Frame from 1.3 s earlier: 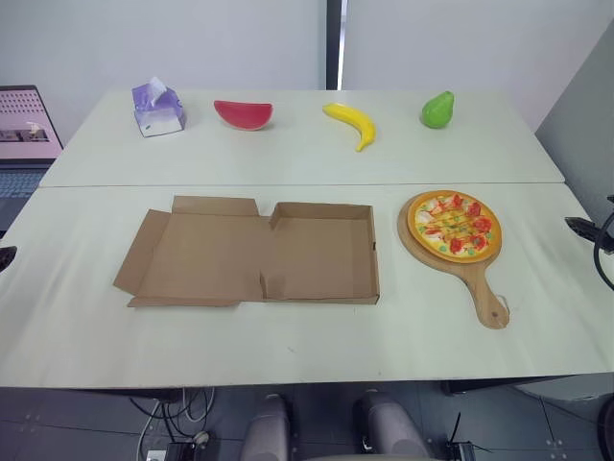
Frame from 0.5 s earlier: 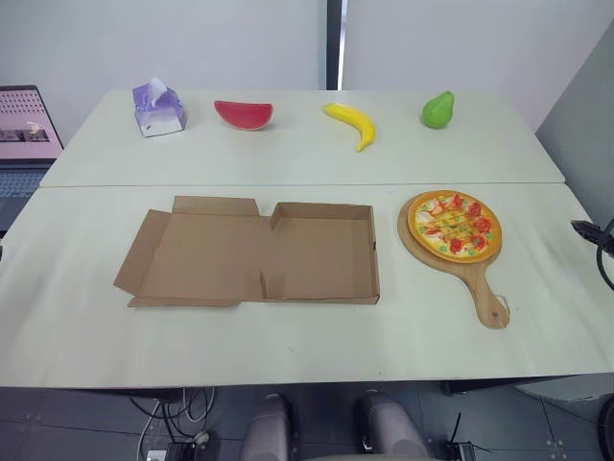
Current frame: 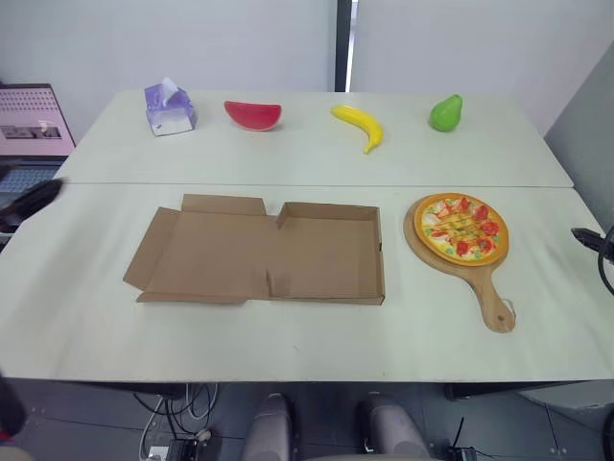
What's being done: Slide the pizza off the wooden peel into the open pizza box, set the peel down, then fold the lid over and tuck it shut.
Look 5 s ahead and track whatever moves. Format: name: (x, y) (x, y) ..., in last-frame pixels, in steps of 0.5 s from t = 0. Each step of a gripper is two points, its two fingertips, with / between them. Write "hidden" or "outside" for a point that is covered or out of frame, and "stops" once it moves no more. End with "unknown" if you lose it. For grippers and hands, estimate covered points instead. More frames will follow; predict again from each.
toy pizza: (460, 230) (460, 230) (460, 230) (460, 230) (455, 191) (411, 157) (346, 149) (337, 199) (331, 244) (331, 259) (332, 263)
wooden pizza peel: (459, 249) (459, 249) (459, 249) (459, 249) (454, 211) (414, 175) (351, 163) (344, 169) (342, 161) (374, 124) (441, 137)
left gripper: (21, 161)/(64, 181) (127, 178)/(159, 211) (233, 195)/(254, 241) (339, 212)/(348, 272) (322, 197)/(336, 252) (282, 186)/(301, 234) (228, 187)/(254, 226) (223, 189)/(249, 228) (226, 187)/(251, 229) (241, 184)/(264, 228) (294, 173)/(311, 222)
right gripper: (571, 230)/(612, 211) (533, 250)/(573, 234) (496, 271)/(532, 257) (459, 292)/(491, 280) (462, 252)/(488, 244) (437, 215)/(456, 205) (393, 200)/(406, 183) (387, 206)/(398, 188) (386, 200)/(396, 181) (412, 170)/(426, 152) (464, 185)/(484, 173)

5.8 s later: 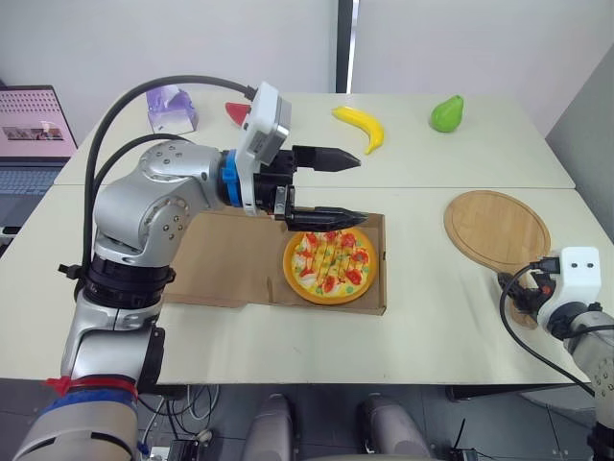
toy pizza: (329, 263) (325, 263) (333, 263) (333, 263) (333, 263) (333, 263) (325, 261) (304, 252) (304, 243) (289, 240) (286, 239)
cardboard pizza box: (261, 255) (256, 256) (266, 254) (266, 254) (265, 254) (264, 254) (253, 239) (250, 199) (272, 188) (286, 186) (287, 186)
left gripper: (362, 163)/(368, 217) (257, 150)/(292, 179) (168, 260)/(173, 262) (136, 292)/(141, 295) (153, 278)/(157, 282) (162, 287)/(165, 291) (151, 256)/(155, 260) (158, 173)/(160, 177) (191, 141)/(193, 146) (222, 123)/(224, 128) (225, 121)/(227, 125)
right gripper: (498, 274)/(523, 270) (404, 173)/(441, 145) (308, 201)/(321, 149) (292, 231)/(295, 174) (297, 229)/(303, 171) (299, 227)/(308, 169) (323, 216)/(334, 172) (372, 200)/(374, 193) (363, 233)/(366, 230) (338, 265)/(340, 262) (349, 195)/(362, 181)

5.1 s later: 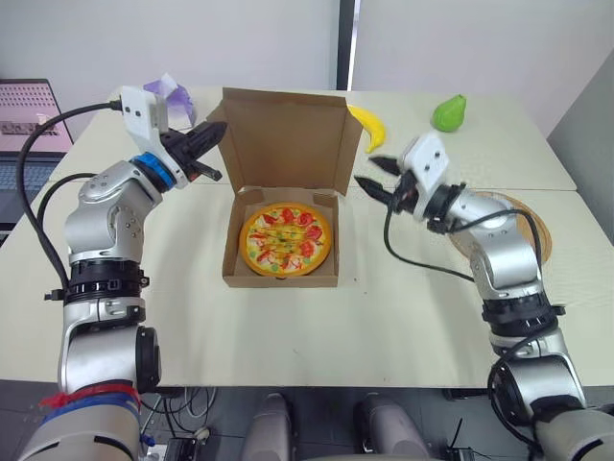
toy pizza: (286, 239) (286, 239) (286, 239) (286, 239) (285, 239) (283, 240) (281, 240) (278, 241) (274, 241) (270, 242) (266, 243)
cardboard pizza box: (287, 186) (288, 184) (286, 183) (278, 187) (275, 203) (271, 218) (271, 218) (269, 210) (264, 211) (259, 225) (253, 234)
left gripper: (224, 121)/(226, 126) (227, 118)/(229, 122) (224, 116)/(225, 121) (216, 127)/(218, 131) (214, 153)/(216, 156) (212, 173)/(215, 177) (213, 172)/(216, 176) (211, 160)/(214, 164) (209, 162)/(212, 166) (208, 184)/(211, 188) (199, 198)/(203, 202)
right gripper: (353, 176)/(368, 158) (330, 133)/(368, 112) (346, 134)/(350, 131) (335, 132)/(338, 128) (328, 152)/(331, 148) (322, 174)/(325, 170) (321, 174)/(324, 170) (316, 160)/(319, 156) (311, 163)/(313, 159) (307, 186)/(310, 182) (303, 200)/(306, 196)

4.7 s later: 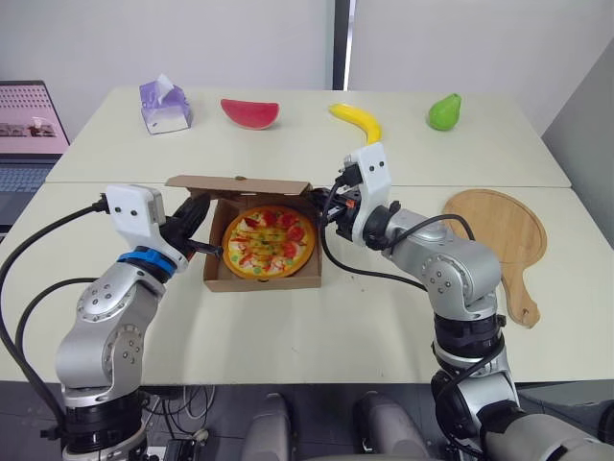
toy pizza: (269, 242) (264, 244) (259, 245) (255, 247) (255, 247) (257, 247) (257, 247) (257, 247) hidden hidden hidden
cardboard pizza box: (256, 231) (252, 236) (247, 240) (244, 243) (244, 243) (247, 243) stops
left gripper: (207, 193)/(210, 197) (194, 202)/(198, 205) (181, 210)/(185, 213) (171, 217)/(176, 220) (169, 217)/(174, 220) (171, 229)/(177, 232) (158, 217)/(162, 220) (156, 217)/(158, 220) (168, 234)/(169, 238) (180, 251)/(181, 255) (196, 251)/(196, 256)
right gripper: (306, 195)/(309, 191) (301, 204)/(303, 200) (296, 213)/(298, 209) (293, 233)/(299, 220) (320, 233)/(336, 203) (281, 195)/(283, 191) (279, 213)/(281, 209) (279, 226)/(280, 222) (280, 230)/(281, 227) (282, 235)/(282, 231) (299, 233)/(300, 229)

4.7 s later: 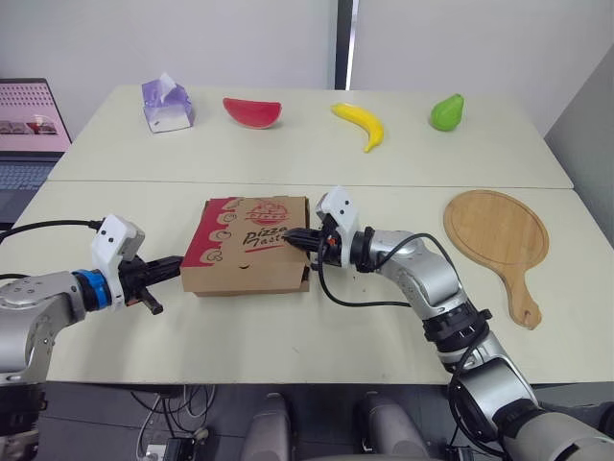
left gripper: (185, 257)/(185, 262) (203, 247)/(203, 251) (213, 241)/(213, 245) (210, 242)/(210, 246) (210, 241)/(210, 245) (213, 239)/(213, 242) (215, 244)/(215, 247) (215, 245)/(215, 248) (216, 239)/(216, 243) stops
right gripper: (282, 237)/(283, 233) (310, 230)/(311, 227) (317, 240)/(318, 237) (305, 259)/(305, 255) (309, 257)/(311, 241) (303, 269)/(306, 230) (288, 284)/(290, 236) (283, 265)/(287, 215) (287, 268)/(290, 219) (282, 256)/(287, 207) (277, 254)/(284, 202)

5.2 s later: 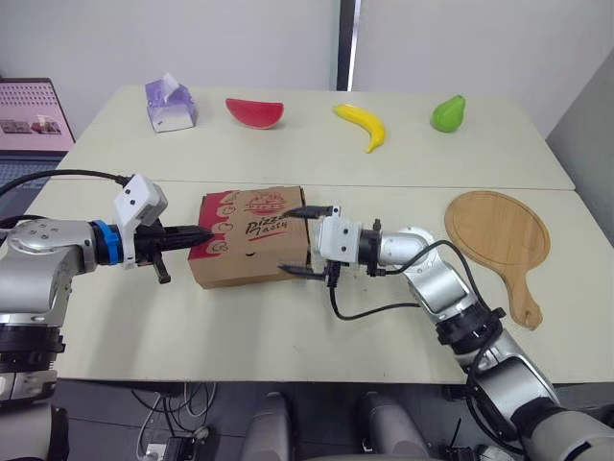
cardboard pizza box: (251, 237) (250, 237) (251, 235) (252, 235) (253, 235) (253, 236) (253, 236) (255, 238) (273, 247) (312, 253) (329, 251)
left gripper: (214, 232)/(214, 236) (213, 232)/(213, 236) (214, 232)/(214, 236) (218, 239)/(218, 243) (221, 245)/(221, 249) (219, 251)/(219, 254) (199, 247)/(200, 251) (176, 240)/(177, 244) (220, 258)/(221, 263) (261, 257)/(261, 262) (277, 256)/(277, 261)
right gripper: (276, 266)/(282, 213) (286, 265)/(293, 218) (282, 247)/(293, 200) (298, 238)/(308, 200) (309, 233)/(316, 205) (298, 244)/(301, 232) (303, 239)/(305, 236) (322, 224)/(324, 221) (326, 252)/(327, 248) (364, 265)/(365, 261) (381, 263)/(382, 259)

